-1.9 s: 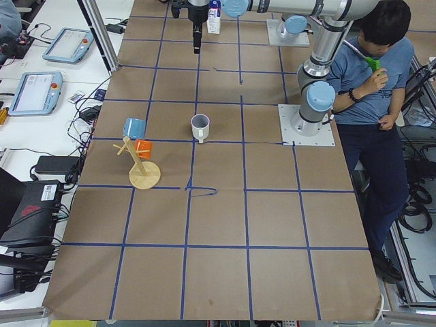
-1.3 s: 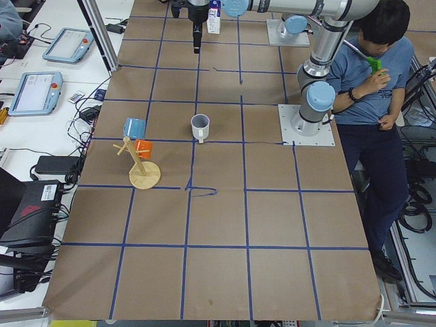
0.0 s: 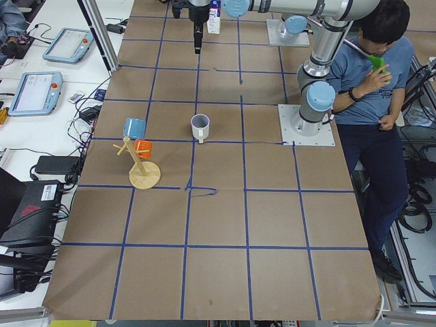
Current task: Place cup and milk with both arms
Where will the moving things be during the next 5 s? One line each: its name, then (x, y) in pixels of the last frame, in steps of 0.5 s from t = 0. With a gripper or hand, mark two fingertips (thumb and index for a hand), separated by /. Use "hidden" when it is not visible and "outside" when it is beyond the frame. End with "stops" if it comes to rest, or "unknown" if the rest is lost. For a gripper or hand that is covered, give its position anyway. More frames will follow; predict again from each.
robot's left gripper: (198, 55)/(198, 41) (198, 55)/(198, 42) (198, 55)/(198, 42) (198, 56)/(198, 42) (198, 56)/(198, 42) (198, 56)/(198, 42) (198, 56)/(198, 43) (195, 60)/(195, 46) (189, 79)/(190, 65) (194, 112)/(195, 98) (202, 119)/(203, 106)

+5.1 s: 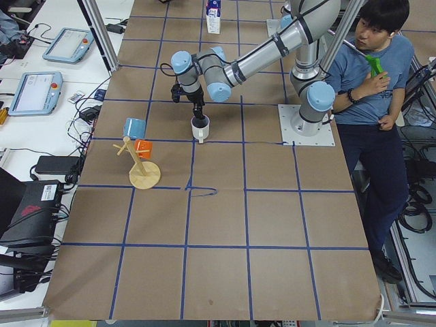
white mug: (200, 127) (199, 125) (197, 116) (197, 90) (197, 64) (205, 62) (213, 60) (216, 62) stops
hand on the left: (370, 72)/(387, 72) (368, 71)/(383, 75) (367, 69)/(380, 76) (368, 67)/(378, 70) (368, 65)/(376, 64) (367, 68)/(376, 68) (367, 72)/(377, 72) (367, 71)/(368, 73) (373, 70)/(362, 75) stops
robot's left gripper: (203, 120)/(204, 107) (202, 117)/(202, 114) (196, 109)/(196, 108) (192, 77)/(192, 76) (196, 53)/(195, 53) (201, 51)/(201, 50) (214, 54)/(213, 54) (215, 55)/(211, 50) (208, 45)/(202, 34) (199, 40)/(197, 25) (202, 43)/(202, 28)
robot's right gripper: outside outside outside outside outside outside outside (209, 3)/outside (209, 6)/outside stops

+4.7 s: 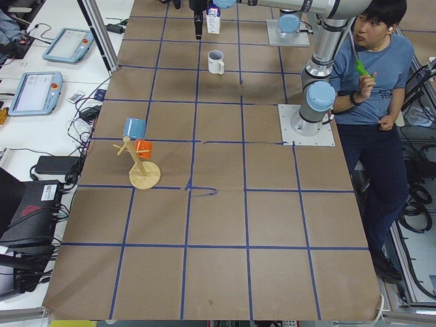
blue and white milk carton: (213, 16) (212, 15) (210, 14) (208, 18) (206, 27) (203, 36) (205, 41) (209, 43) stops
hand on the right: (379, 121)/(381, 127) (379, 121)/(381, 127) (379, 121)/(381, 127) (379, 121)/(381, 127) (379, 121)/(381, 127) (379, 121)/(381, 127) (379, 121)/(381, 127) (379, 121)/(381, 127) (383, 115)/(386, 121) (396, 93)/(398, 98) (389, 57)/(383, 61)
robot's right gripper: (211, 7)/(212, 2) (211, 4)/(212, 1) (209, 1)/outside (205, 5)/(205, 3) (202, 15)/(203, 12) (201, 27)/(202, 25) (205, 33)/(205, 31) (208, 35)/(208, 32) (208, 35)/(208, 30) (201, 19)/(202, 11) outside

